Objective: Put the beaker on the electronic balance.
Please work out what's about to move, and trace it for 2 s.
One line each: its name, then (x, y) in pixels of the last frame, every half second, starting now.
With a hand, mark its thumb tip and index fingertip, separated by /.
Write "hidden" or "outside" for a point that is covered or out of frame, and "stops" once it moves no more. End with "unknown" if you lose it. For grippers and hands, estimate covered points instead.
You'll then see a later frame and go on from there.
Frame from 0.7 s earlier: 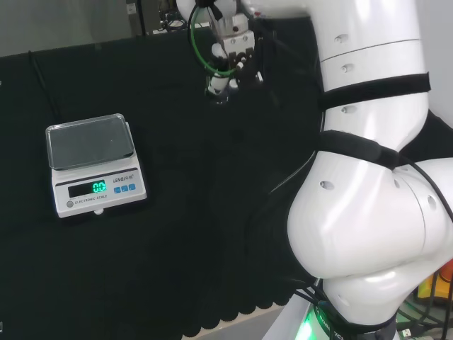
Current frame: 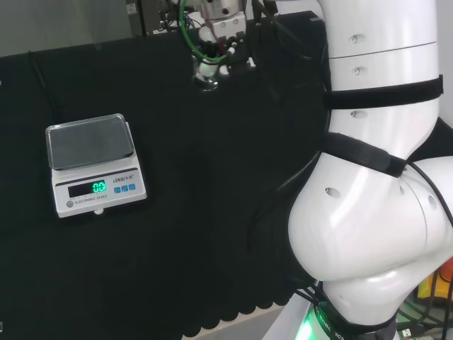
clear glass beaker: (205, 73) (149, 91) (102, 114) (92, 128) (92, 132)
white five-fingered robot hand: (202, 81)/(205, 62) (147, 106)/(147, 79) (103, 129)/(98, 99) (93, 143)/(87, 113) (93, 146)/(86, 115)

